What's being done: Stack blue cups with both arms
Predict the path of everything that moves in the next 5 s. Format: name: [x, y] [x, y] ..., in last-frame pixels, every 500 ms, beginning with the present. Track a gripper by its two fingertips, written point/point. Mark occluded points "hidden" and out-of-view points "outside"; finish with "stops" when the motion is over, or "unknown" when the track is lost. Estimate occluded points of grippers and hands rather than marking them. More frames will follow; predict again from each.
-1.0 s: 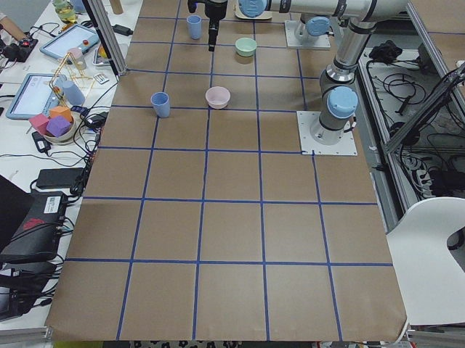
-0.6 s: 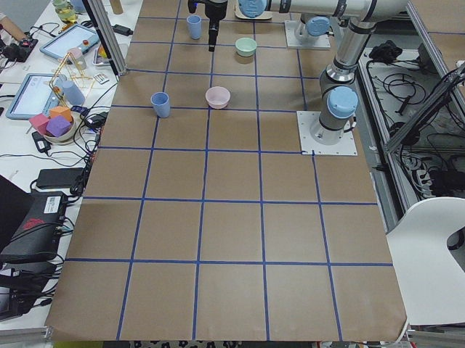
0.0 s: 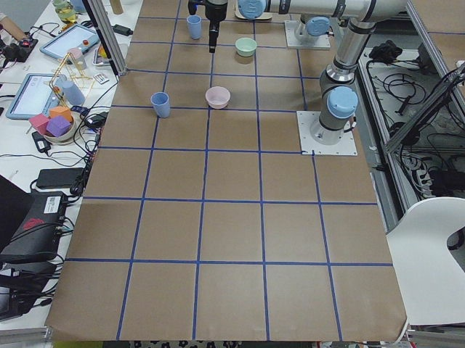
blue plastic cup: [161, 104] [161, 104] [161, 104] [161, 104] [161, 104] [159, 105] [168, 91] [190, 63] [197, 63] [203, 64] [209, 64]
blue plastic cup: [194, 27] [194, 27] [194, 27] [194, 27] [194, 27] [194, 27] [194, 27] [194, 27] [196, 23] [198, 19] [200, 17]
left gripper: [212, 53]/[212, 49] [204, 54]/[205, 50] [191, 63]/[194, 58] [176, 78]/[180, 72] [161, 93]/[166, 87] [158, 97]/[161, 93] [169, 82]/[171, 80] [189, 54]/[190, 51] [197, 51]/[197, 48] [204, 48]/[204, 44] [211, 46]/[210, 41]
right gripper: outside outside outside outside [188, 9]/[187, 6] [190, 15]/[189, 11] [192, 20]/[190, 16] [192, 19]/[190, 17] [194, 15]/[192, 13] [195, 11]/[194, 9] [197, 9]/[196, 7]

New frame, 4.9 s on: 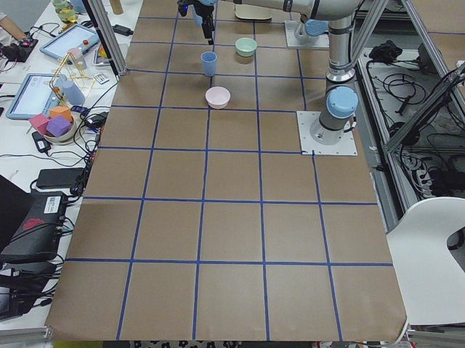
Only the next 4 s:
blue plastic cup: [199, 15] [203, 26] [206, 36] [207, 44] [207, 52] stops
left gripper: [211, 45]/[210, 41] [209, 50]/[209, 46] [208, 55]/[209, 51] [209, 57]/[209, 52] [210, 57]/[210, 52] stops
right gripper: [197, 8]/[195, 6] [200, 18]/[199, 16] [204, 29]/[202, 26] [205, 35]/[203, 32] [206, 40]/[203, 35] [204, 37]/[201, 32] outside outside outside

